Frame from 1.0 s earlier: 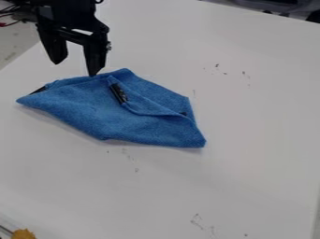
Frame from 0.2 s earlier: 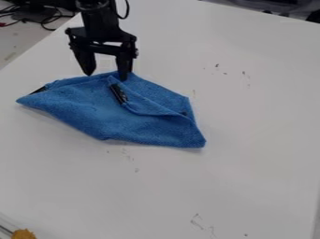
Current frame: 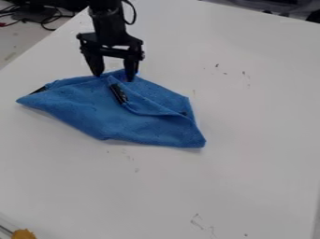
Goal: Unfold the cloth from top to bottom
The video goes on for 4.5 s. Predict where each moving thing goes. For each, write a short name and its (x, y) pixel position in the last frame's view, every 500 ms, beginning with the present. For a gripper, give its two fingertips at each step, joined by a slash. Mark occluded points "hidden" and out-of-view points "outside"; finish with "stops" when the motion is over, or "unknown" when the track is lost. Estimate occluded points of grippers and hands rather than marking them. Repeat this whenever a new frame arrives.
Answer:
blue cloth: (120, 109) (120, 109) (120, 109) (120, 109) (120, 108) (120, 105) (119, 103) (123, 109) (127, 112) (127, 112)
black robot gripper: (98, 77)/(130, 81) (99, 79)/(130, 84) (102, 83)/(131, 88) (106, 86)/(130, 91) (110, 77)/(128, 82) (113, 66)/(125, 69) (116, 55)/(122, 56) (93, 86)/(100, 88) (74, 134)/(83, 134) (70, 140)/(80, 139)

